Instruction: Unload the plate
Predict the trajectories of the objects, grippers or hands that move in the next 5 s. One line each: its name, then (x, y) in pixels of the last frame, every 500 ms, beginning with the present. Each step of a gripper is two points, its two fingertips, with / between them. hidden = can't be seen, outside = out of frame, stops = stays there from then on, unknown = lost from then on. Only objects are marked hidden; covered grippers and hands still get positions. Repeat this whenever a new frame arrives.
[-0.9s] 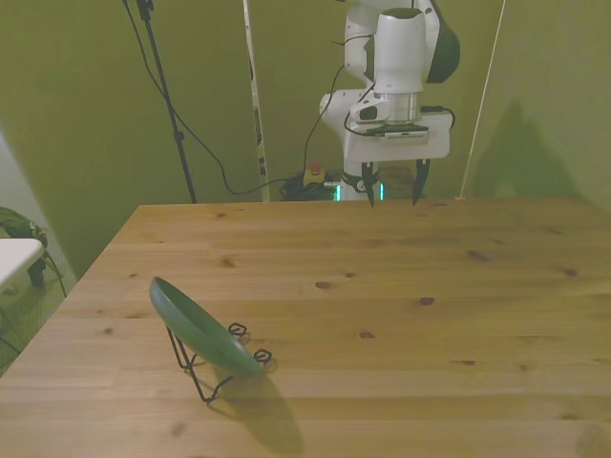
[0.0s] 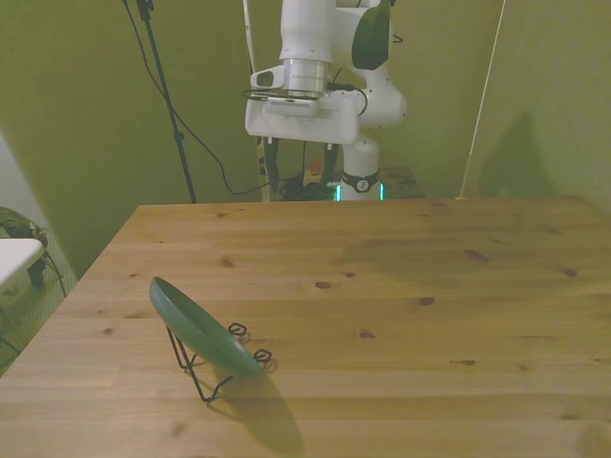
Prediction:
green plate: (204, 327) (204, 327) (204, 327) (204, 327) (204, 327) (204, 327) (204, 327) (204, 328) (200, 329) (196, 327) (212, 309)
robot gripper: (274, 192)/(322, 195) (229, 190)/(276, 195) (188, 197)/(233, 204) (142, 220)/(185, 236) (129, 255)/(176, 274) (131, 276)/(181, 295) (132, 280)/(175, 297) (137, 284)/(166, 295) (146, 288)/(157, 292) (149, 285)/(153, 287) (160, 261)/(165, 263)

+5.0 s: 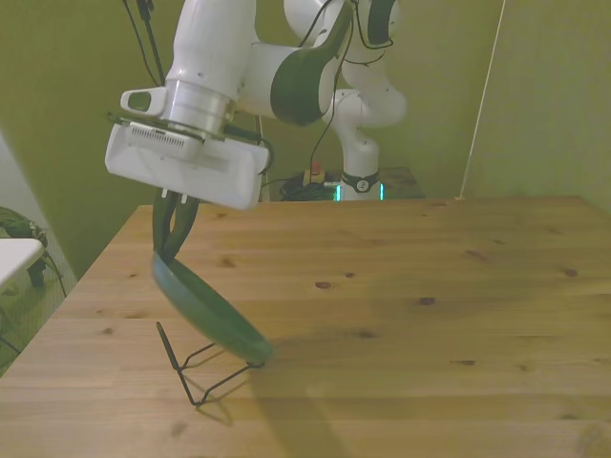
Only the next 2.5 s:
green plate: (212, 309) (354, 235) (407, 241) (374, 280) (358, 298) (357, 301)
robot gripper: (160, 261)/(165, 263) (286, 208)/(291, 207) (345, 232)/(348, 230) (318, 269)/(322, 266) (305, 287)/(308, 285) (298, 287)/(308, 283)

